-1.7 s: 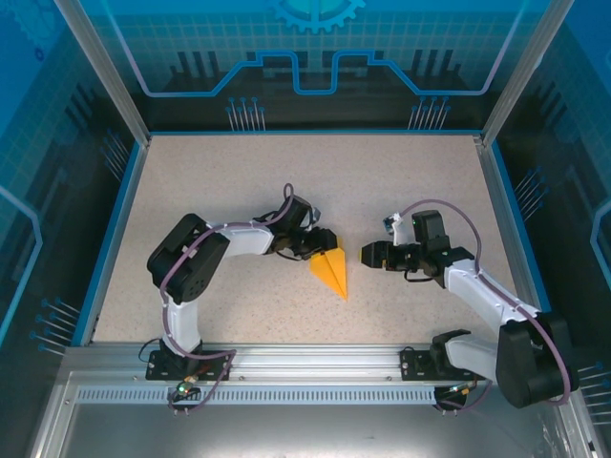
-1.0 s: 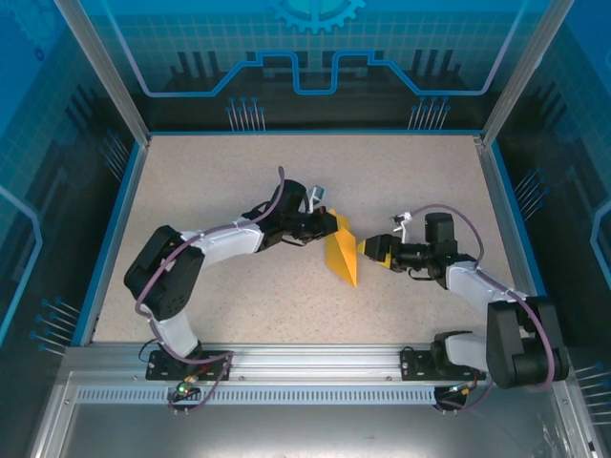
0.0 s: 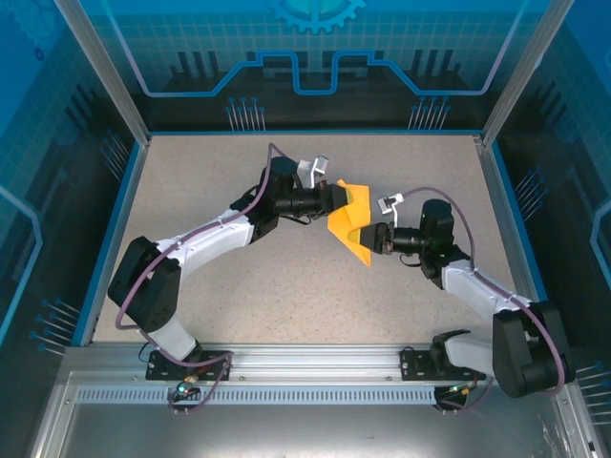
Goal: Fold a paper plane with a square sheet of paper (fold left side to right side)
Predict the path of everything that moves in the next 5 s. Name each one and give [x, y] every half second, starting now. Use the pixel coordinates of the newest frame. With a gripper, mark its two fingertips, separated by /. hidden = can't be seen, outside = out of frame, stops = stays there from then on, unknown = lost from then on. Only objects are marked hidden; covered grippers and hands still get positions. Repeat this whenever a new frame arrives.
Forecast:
orange folded paper: [351, 219] [347, 229] [343, 239] [340, 248] [341, 254] [339, 254] [337, 255] [336, 255] [339, 258] stops
robot's left gripper: [351, 201]/[353, 199] [313, 206]/[329, 202] [255, 226]/[279, 223] [244, 234]/[269, 231] [269, 248]/[292, 241] [315, 256]/[335, 248] [335, 245]/[338, 244] [327, 243]/[327, 243] [329, 248]/[329, 248] [326, 250]/[329, 250] [312, 248]/[327, 254]
robot's right gripper: [350, 236]/[350, 236] [351, 243]/[351, 243] [356, 241]/[356, 241] [354, 256]/[355, 255] [332, 283]/[354, 254] [354, 254]/[383, 243] [355, 252]/[379, 248] [351, 241]/[363, 241] [347, 238]/[349, 237] [349, 241]/[349, 241] [353, 246]/[353, 246]

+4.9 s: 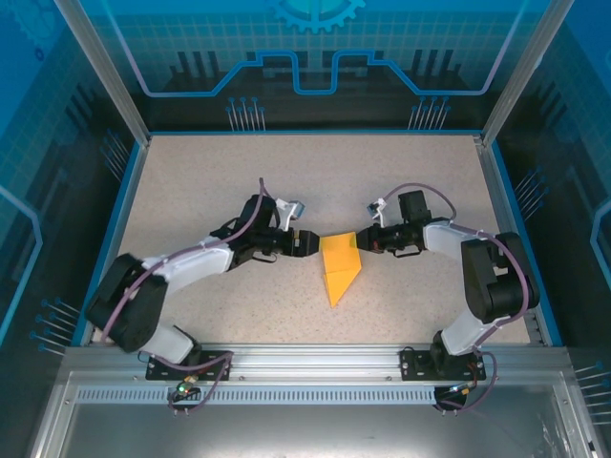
robot's left gripper: [307, 243]/[321, 245] [331, 284]/[349, 299] [334, 275]/[353, 290] [331, 278]/[342, 286] [334, 281]/[338, 284] [339, 283]/[340, 283] [343, 281]/[344, 281] [343, 281]/[343, 281] [344, 277]/[344, 277] stops
robot's right gripper: [352, 244]/[352, 244] [351, 240]/[351, 240] [349, 244]/[349, 244] [349, 245]/[349, 245] [349, 245]/[349, 245] [360, 220]/[377, 224] [366, 258]/[385, 262] [357, 257]/[371, 262] [348, 258]/[360, 262] [343, 253]/[353, 257] [343, 255]/[354, 260]

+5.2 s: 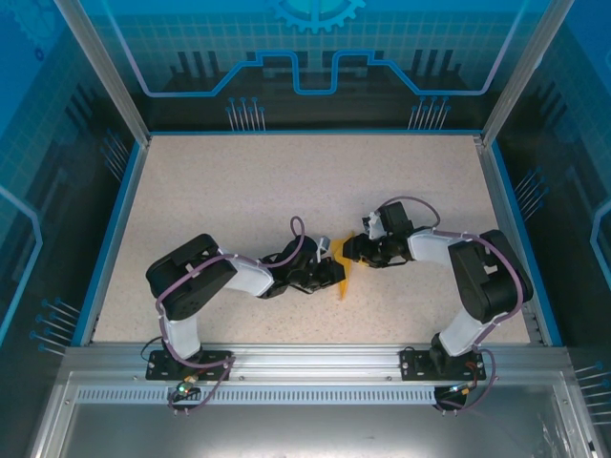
robot's left gripper: [343, 277]/[346, 275] [333, 277]/[342, 273] [329, 270]/[337, 265] [333, 259]/[339, 255] [337, 257]/[339, 256] [335, 259]/[335, 259] [336, 259]/[336, 259] stops
robot's right gripper: [343, 255]/[354, 260] [343, 255]/[354, 260] [343, 255]/[354, 260] [343, 255]/[354, 260] [343, 256]/[354, 260] [343, 252]/[356, 257] [343, 247]/[353, 250] [339, 240]/[351, 244] [340, 244]/[354, 249] stops

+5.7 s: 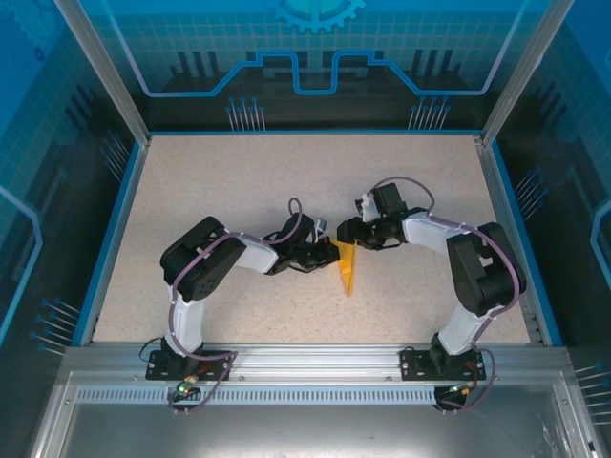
robot's left gripper: [340, 258]/[340, 258] [340, 258]/[340, 258] [339, 258]/[340, 258] [331, 263]/[335, 261] [340, 280]/[349, 277] [343, 281]/[350, 278] [347, 286]/[352, 284] [350, 291]/[353, 290] stops

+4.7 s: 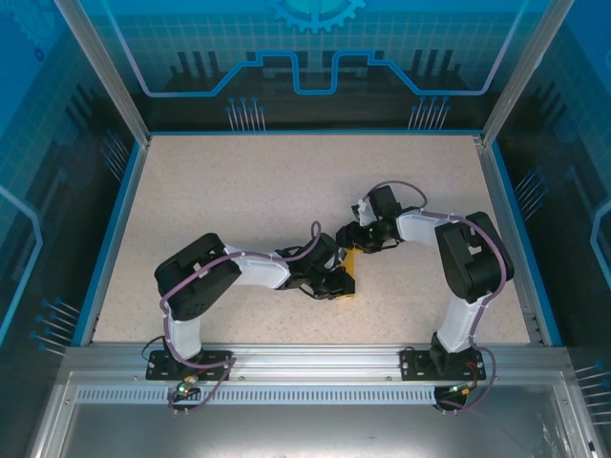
robot's left gripper: [350, 295]/[354, 294] [352, 293]/[354, 292] [352, 293]/[353, 293] [347, 289]/[355, 287] [352, 278]/[355, 277] [355, 273]/[358, 273] [356, 272]/[358, 272] [351, 278]/[355, 277] stops

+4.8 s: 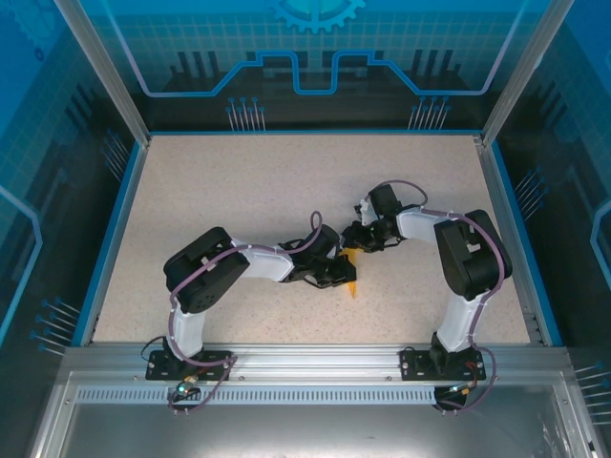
robot's right gripper: [342, 246]/[349, 248] [342, 246]/[350, 248] [351, 237]/[361, 241] [353, 238]/[358, 240] [352, 243]/[356, 245] [351, 240]/[355, 242] [353, 223]/[357, 224] [357, 213]/[361, 214] [360, 253]/[361, 254] [358, 263]/[358, 264] [355, 256]/[356, 257]

